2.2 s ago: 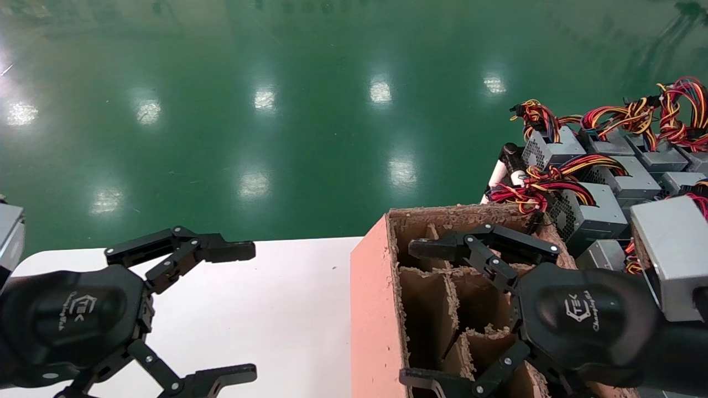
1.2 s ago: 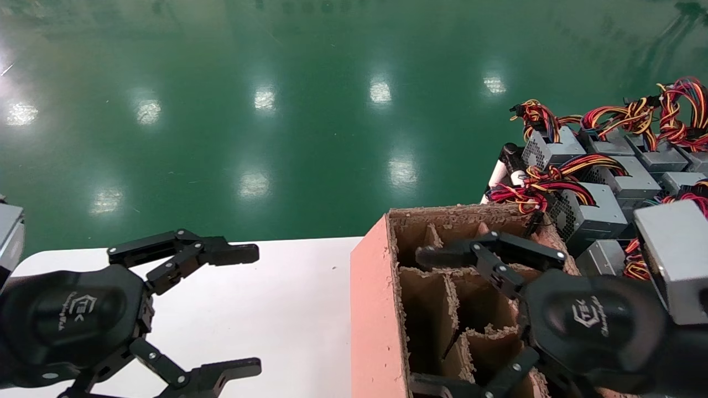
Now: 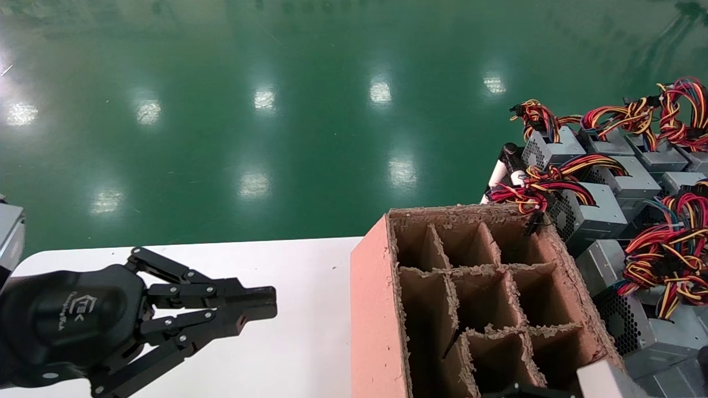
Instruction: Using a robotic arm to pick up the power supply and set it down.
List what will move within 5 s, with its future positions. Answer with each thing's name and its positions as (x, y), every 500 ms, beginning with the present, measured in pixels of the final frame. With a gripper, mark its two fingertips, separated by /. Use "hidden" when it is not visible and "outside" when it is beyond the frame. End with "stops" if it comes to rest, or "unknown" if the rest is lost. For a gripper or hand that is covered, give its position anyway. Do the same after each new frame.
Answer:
grey power supply with colored cables: hidden hidden hidden hidden (466, 388) (469, 326) (511, 168) (631, 135) hidden hidden hidden
robot's right gripper: outside outside outside outside (490, 383)/(489, 377) (540, 209)/(540, 203) outside outside outside outside outside

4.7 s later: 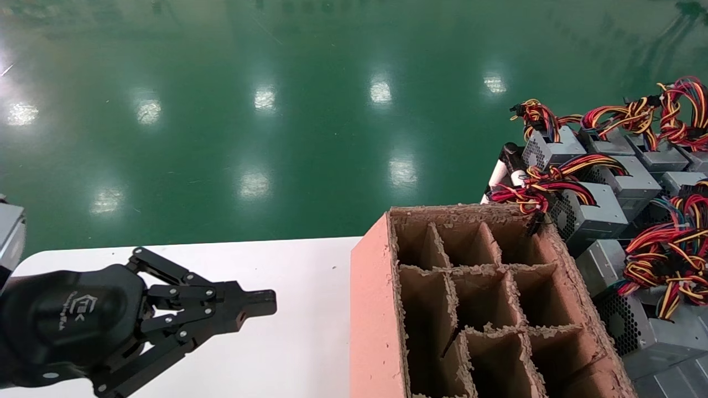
robot's right gripper: outside outside outside outside outside outside outside outside outside outside (613, 120)/(643, 69)

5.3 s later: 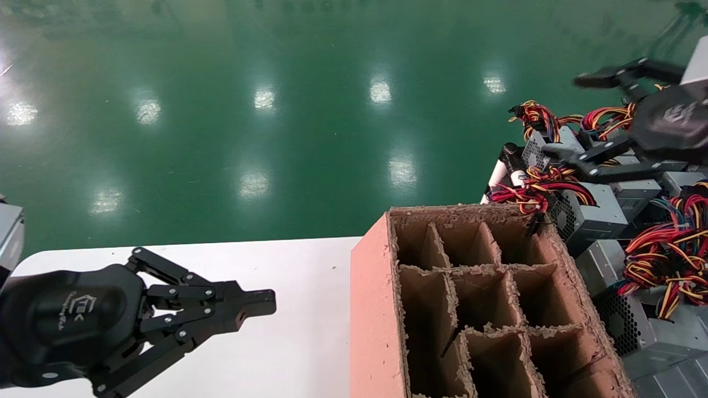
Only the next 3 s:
robot's left gripper: (275, 309)/(275, 303) (275, 309)/(275, 303) (275, 309)/(275, 303) (275, 309)/(275, 303) (275, 313)/(275, 299) (272, 332)/(271, 282) (260, 361)/(260, 262)
robot's right gripper: (556, 148)/(582, 94) (477, 221)/(494, 159) (426, 348)/(431, 254) (420, 379)/(423, 273) (422, 367)/(426, 266) stops

